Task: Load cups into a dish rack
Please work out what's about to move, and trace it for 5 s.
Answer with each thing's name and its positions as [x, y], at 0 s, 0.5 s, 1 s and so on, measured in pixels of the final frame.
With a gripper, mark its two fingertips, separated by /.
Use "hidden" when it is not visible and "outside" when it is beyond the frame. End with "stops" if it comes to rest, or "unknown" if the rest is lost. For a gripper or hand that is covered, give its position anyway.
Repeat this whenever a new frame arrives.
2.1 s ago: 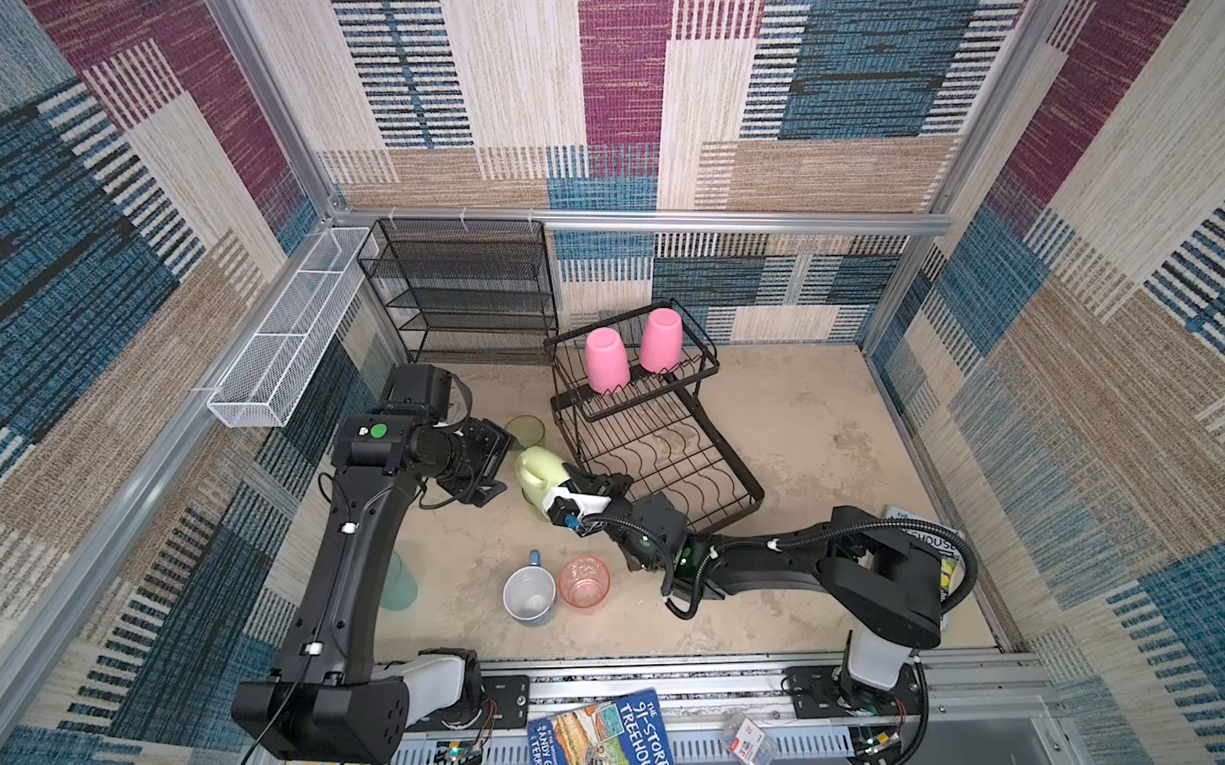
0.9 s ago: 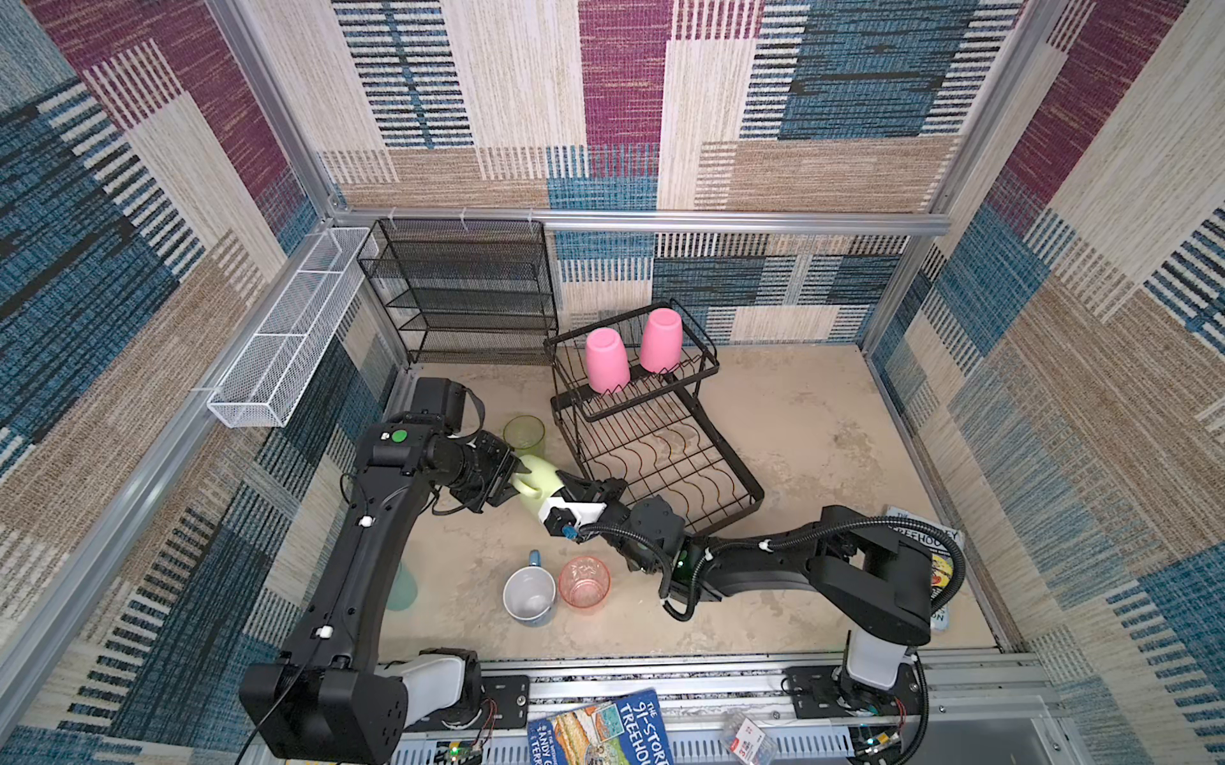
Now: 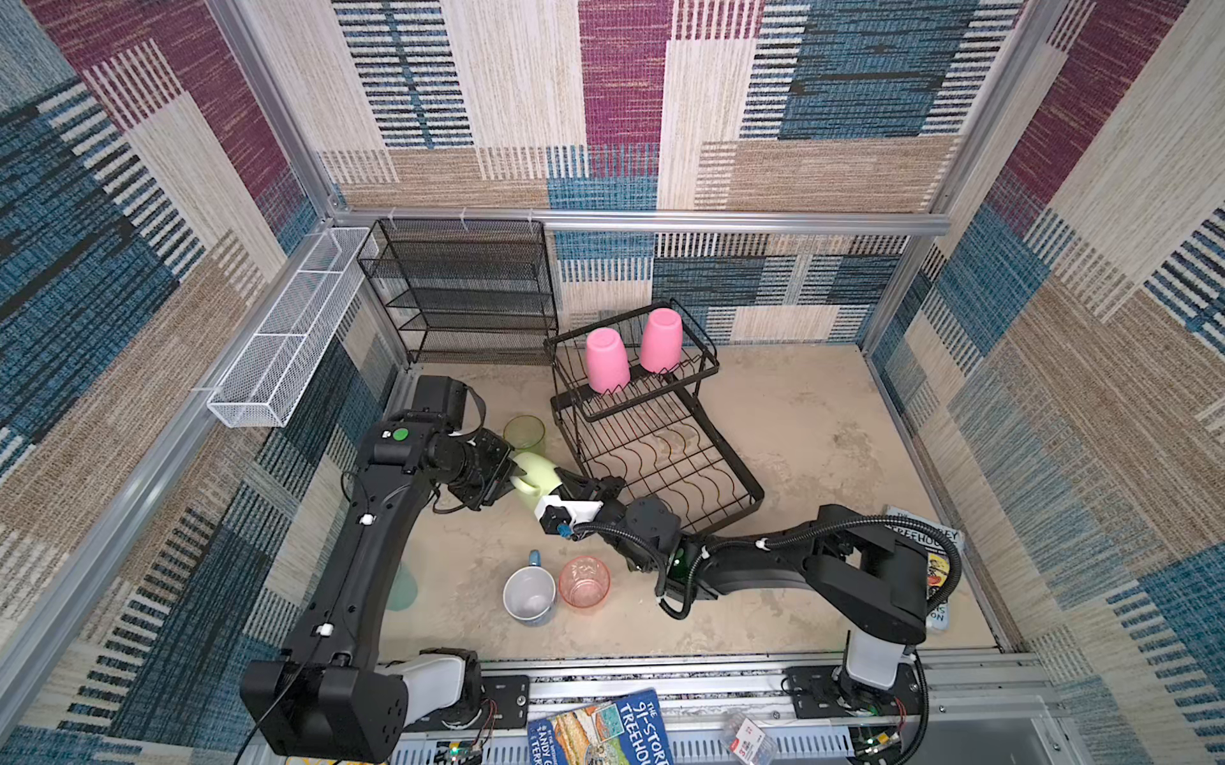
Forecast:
light green mug: [536, 480] [534, 478] [532, 476] [529, 474] [524, 473] [513, 476] [521, 484] [582, 465] [644, 465] [679, 458] [678, 442]
robot's left gripper: [520, 482]/[525, 473] [525, 486]/[532, 472] [524, 485]/[528, 477] [514, 482]/[519, 474] [507, 476]/[512, 469] [498, 480]/[504, 474] [509, 486]/[517, 482] [576, 488]/[585, 488] [643, 487]/[652, 489] [675, 479]/[682, 482] [674, 454]/[682, 456]
robot's right gripper: [554, 474]/[556, 470] [553, 473]/[555, 470] [553, 472]/[555, 468] [545, 474]/[558, 451] [546, 476]/[565, 446] [566, 476]/[591, 442] [643, 425]/[674, 402] [705, 399]/[735, 389] [721, 389]/[752, 382] [736, 391]/[767, 387] [744, 393]/[775, 390]

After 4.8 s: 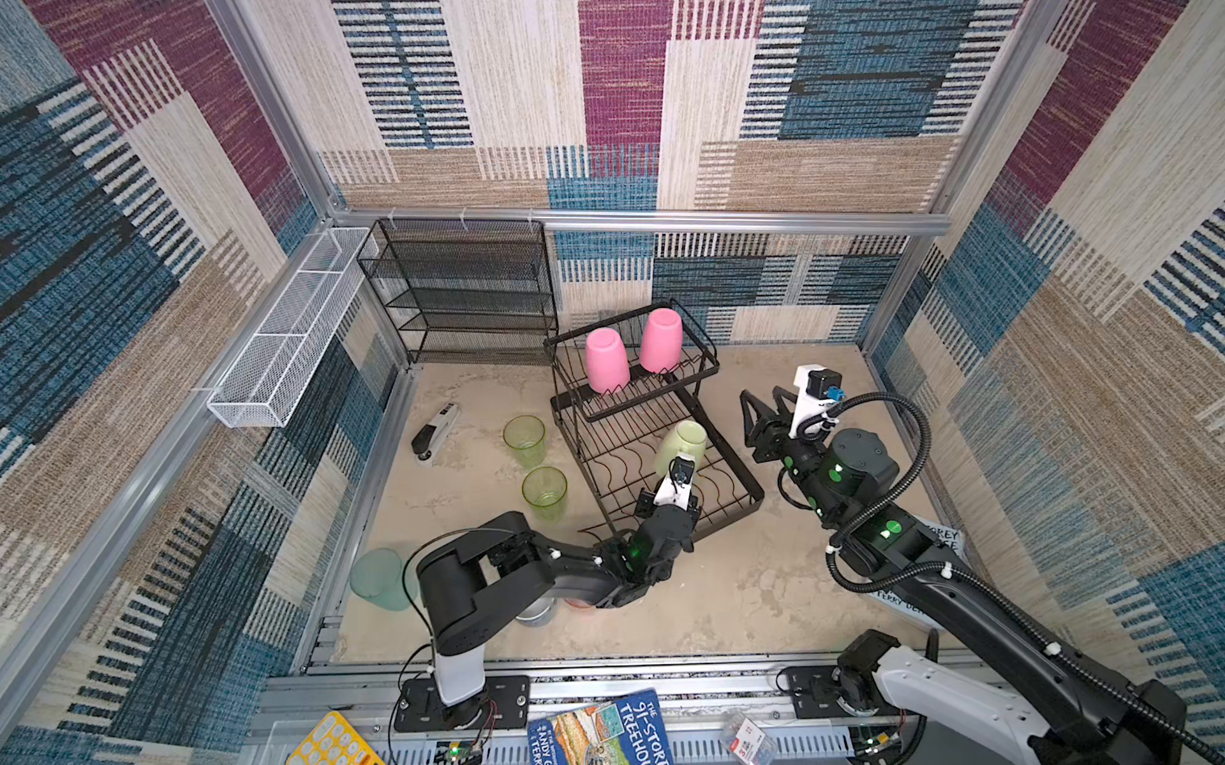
light green mug: [681, 449] [674, 433] [668, 417] stops
robot's left gripper: [675, 468]/[682, 470] [663, 443]/[670, 444] [662, 431]/[669, 432] [658, 416]/[665, 416] [658, 417]/[664, 418] [660, 420]/[666, 420] [658, 421]/[670, 422] [652, 424]/[680, 427] [658, 439]/[701, 451] [677, 452]/[723, 480] [613, 466]/[661, 493]
robot's right gripper: [743, 393]/[774, 390] [741, 394]/[772, 391] [737, 393]/[767, 390] [729, 399]/[759, 395] [725, 400]/[756, 395] [727, 403]/[759, 397] [727, 403]/[760, 397] [728, 406]/[767, 400] [731, 412]/[778, 406] [736, 410]/[785, 404] [706, 427]/[749, 414]

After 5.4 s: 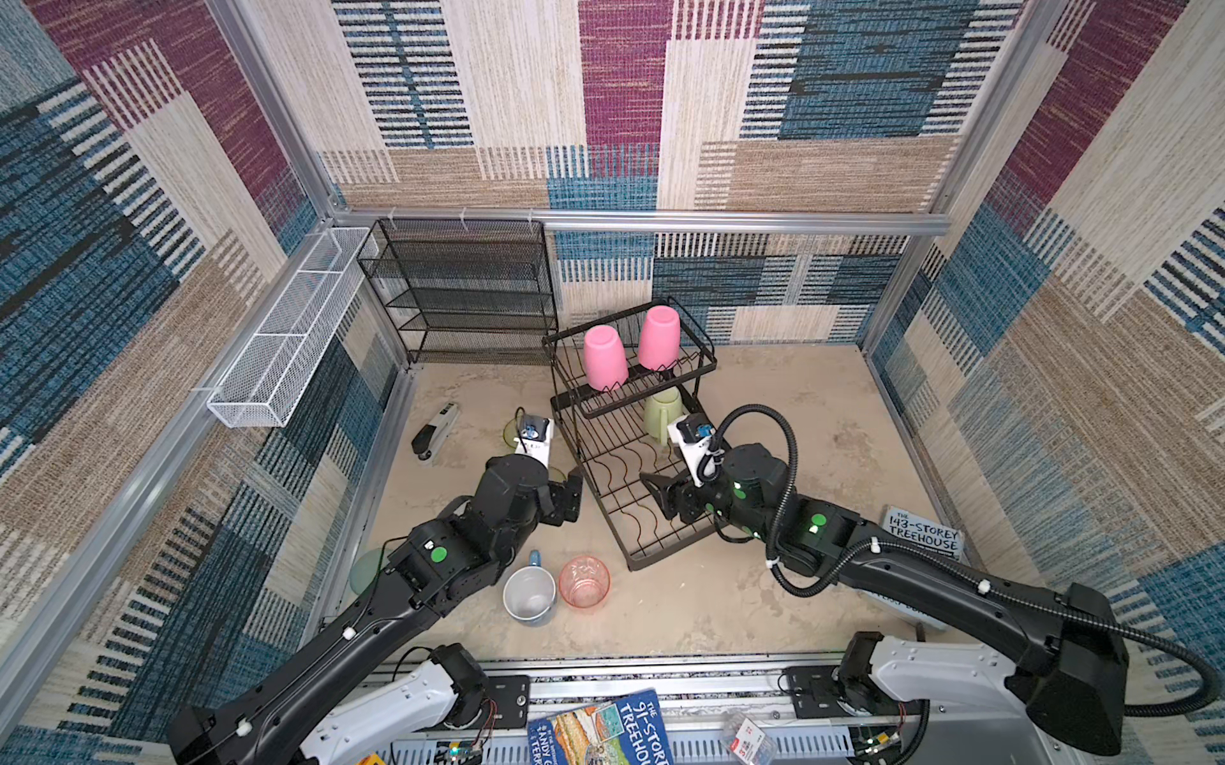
translucent pink mug: [584, 581] [584, 581] [584, 581] [584, 581] [587, 578] [591, 573] [598, 553] [611, 510] [611, 483] [598, 474] [579, 473]
robot's left gripper: [524, 459]/[577, 469] [468, 484]/[518, 474] [467, 502]/[513, 486] [474, 502]/[518, 486] [474, 501]/[518, 485] [475, 501]/[518, 485] [478, 502]/[519, 485] [505, 504]/[536, 480] [536, 493]/[551, 454] [554, 485]/[550, 439] [564, 482]/[558, 436]
robot's right gripper: [641, 476]/[674, 452] [584, 532]/[603, 502] [579, 557]/[589, 531] [587, 564]/[594, 544] [587, 561]/[590, 550] [592, 557]/[593, 554] [603, 537]/[604, 534] [638, 492]/[640, 490] [639, 467]/[641, 464] [626, 460]/[628, 457] [607, 458]/[609, 455]

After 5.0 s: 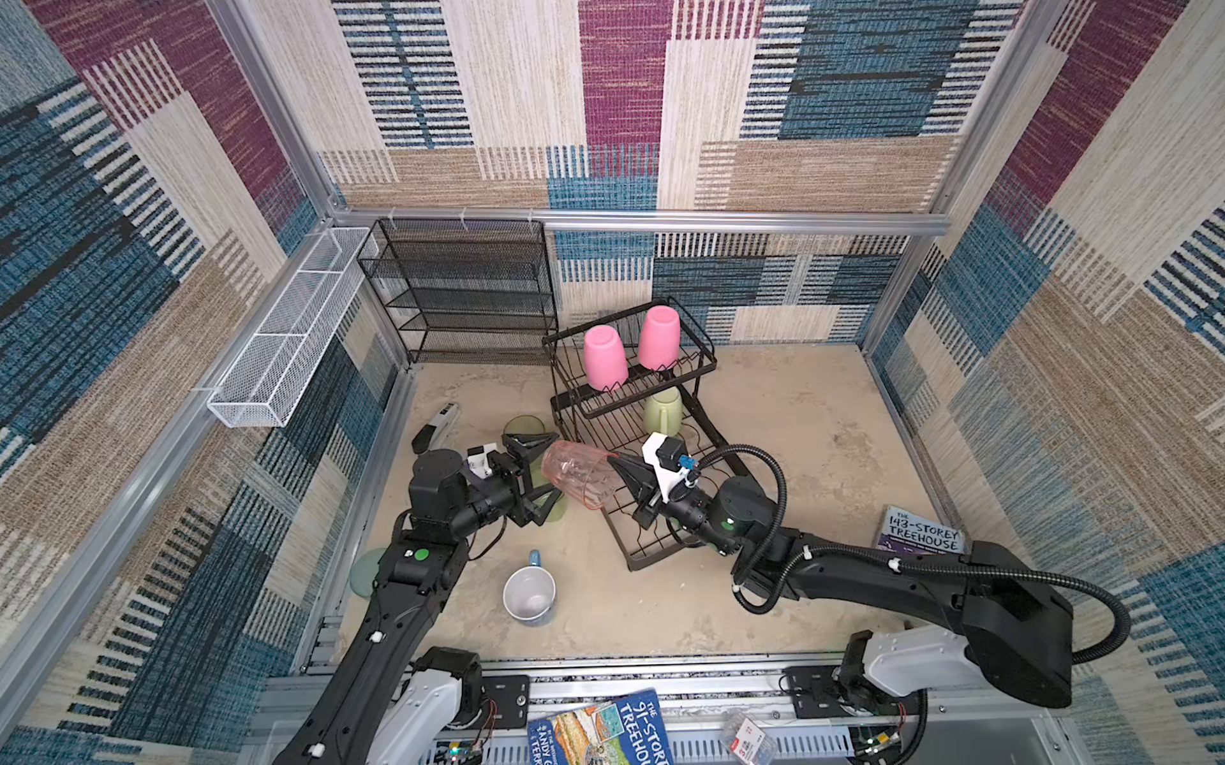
translucent pink mug: [580, 472] [570, 476] [569, 476] [570, 479] [584, 493] [639, 491] [686, 485] [702, 469] [700, 452] [697, 442] [695, 436]
robot's left gripper: [564, 482]/[557, 436] [578, 485]/[575, 441] [578, 480]/[575, 440] [568, 472]/[569, 437] [572, 482]/[595, 462] [631, 490]/[667, 505] [677, 463]/[712, 488] [696, 443]/[730, 466] [688, 429]/[721, 449] [682, 418]/[715, 435] [680, 415]/[713, 430]
robot's right gripper: [609, 457]/[610, 455] [597, 462]/[599, 459] [592, 461]/[594, 458] [585, 476]/[603, 451] [631, 474]/[655, 452] [695, 442]/[720, 435] [718, 436]/[743, 432] [730, 443]/[754, 440] stops

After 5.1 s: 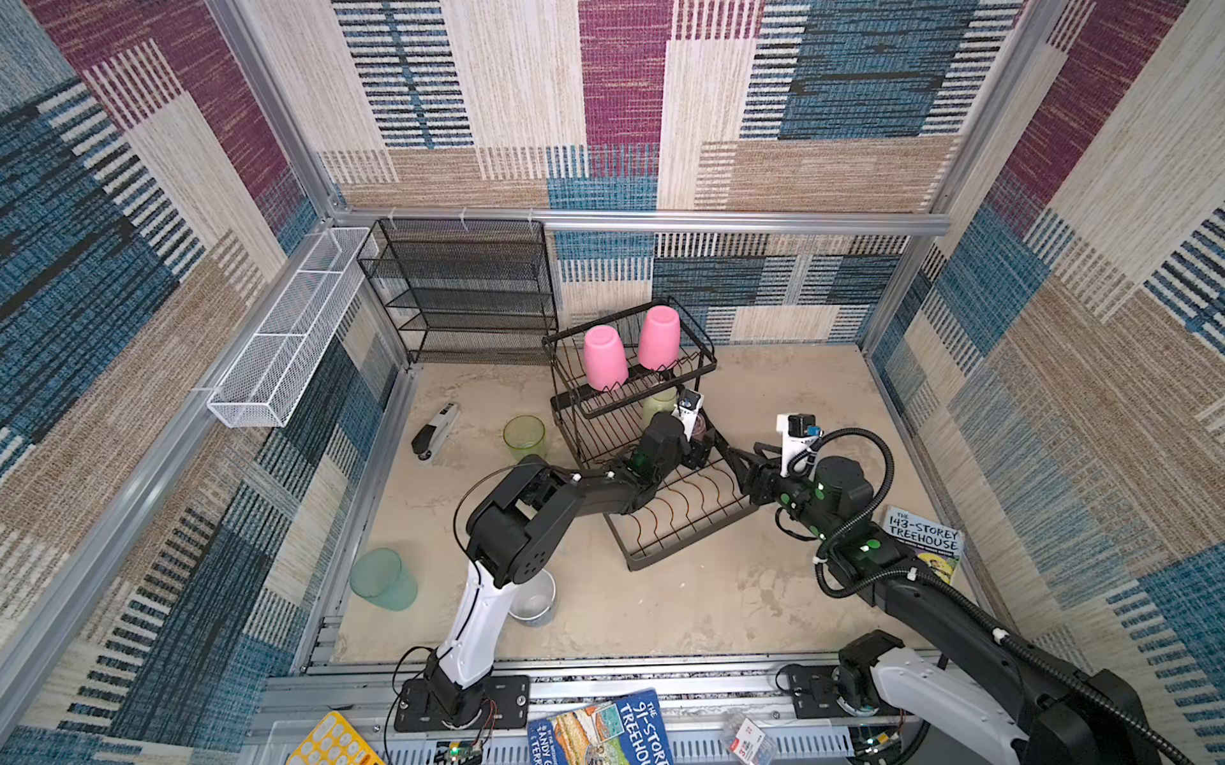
robot's left gripper: [681, 415]/[713, 430] [681, 418]/[713, 433] [682, 418]/[715, 435] [685, 422]/[720, 442] [691, 428]/[726, 453] [689, 428]/[722, 456] [683, 422]/[712, 452] [677, 419]/[706, 451] [692, 413]/[721, 448] [692, 425]/[722, 463] [658, 426]/[692, 465]
robot's right gripper: [729, 451]/[754, 446] [732, 451]/[758, 446] [734, 450]/[762, 444] [736, 448]/[770, 442] [739, 449]/[778, 442] [743, 445]/[782, 440] [742, 447]/[781, 441] [745, 447]/[783, 441] [747, 445]/[786, 439] [747, 442]/[786, 436] [735, 435]/[773, 427]

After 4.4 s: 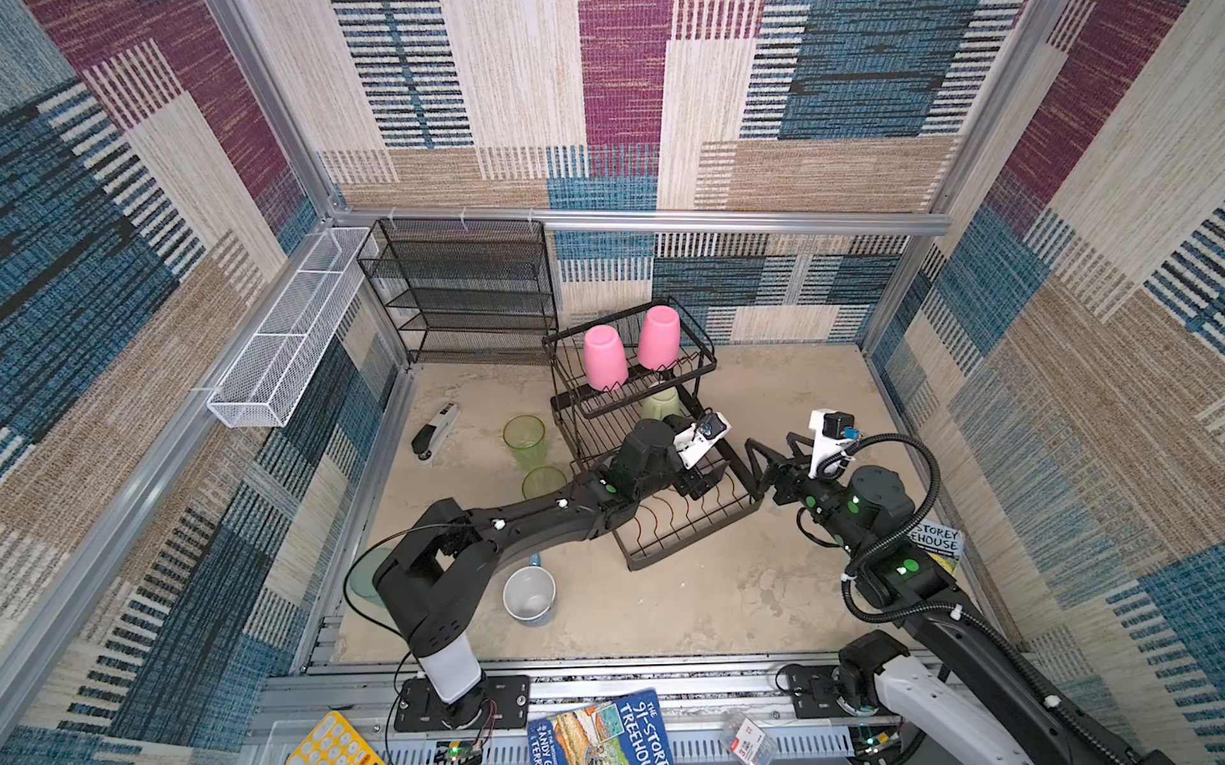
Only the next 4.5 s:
robot's left gripper: [696, 423]/[726, 461] [666, 427]/[700, 466] [603, 411]/[649, 444] [485, 399]/[542, 406] [437, 452]/[492, 441] [447, 488]/[493, 468] [441, 495]/[485, 473] stops
robot's right gripper: [747, 442]/[787, 436] [739, 437]/[777, 430] [699, 439]/[737, 425] [634, 461]/[666, 433] [568, 524]/[583, 486] [538, 560]/[545, 530] [531, 562]/[536, 540] [538, 569]/[543, 549] [549, 575]/[554, 556] [544, 578]/[549, 559]

